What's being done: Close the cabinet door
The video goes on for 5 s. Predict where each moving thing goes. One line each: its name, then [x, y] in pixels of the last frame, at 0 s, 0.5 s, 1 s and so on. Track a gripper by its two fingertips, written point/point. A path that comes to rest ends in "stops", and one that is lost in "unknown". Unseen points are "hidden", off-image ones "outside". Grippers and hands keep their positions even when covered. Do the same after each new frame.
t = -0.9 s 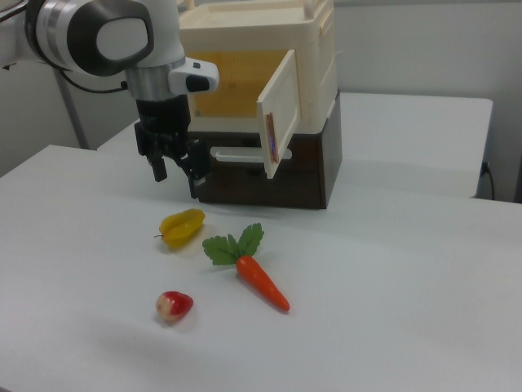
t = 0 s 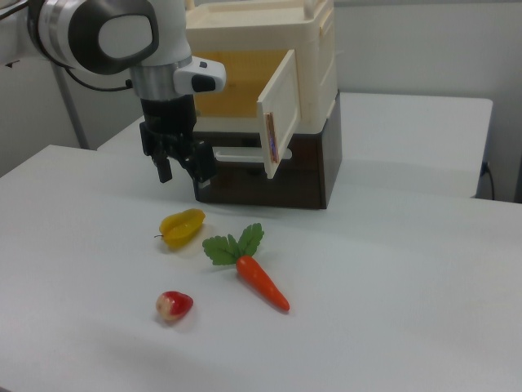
cream cabinet door: [279, 110] [279, 110] [279, 110] [279, 110] [279, 110] [279, 110] [275, 109] [259, 105] [245, 101] [240, 95] [239, 91]
gripper: [202, 198]/[169, 182] [202, 198]/[169, 182] [208, 194]/[169, 181] [228, 187]/[191, 183] [265, 173]/[257, 175] [305, 161]/[299, 164] [301, 157]/[301, 157] [271, 145]/[271, 145] [233, 133]/[233, 133] [215, 116]/[215, 116] [222, 113]/[221, 113]

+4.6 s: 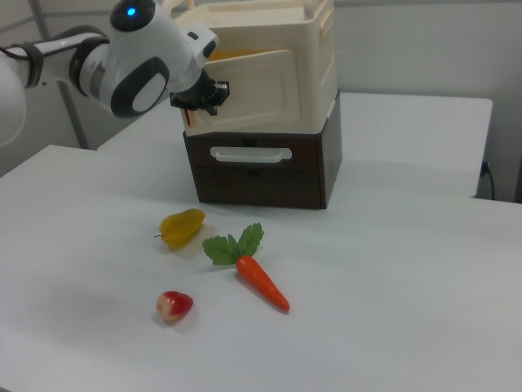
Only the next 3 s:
gripper: [215, 112]/[215, 112] [220, 112]/[220, 112] [220, 109]/[220, 109] [221, 110]/[221, 110] [220, 148]/[219, 148] [184, 193]/[183, 193] [190, 202]/[171, 191]

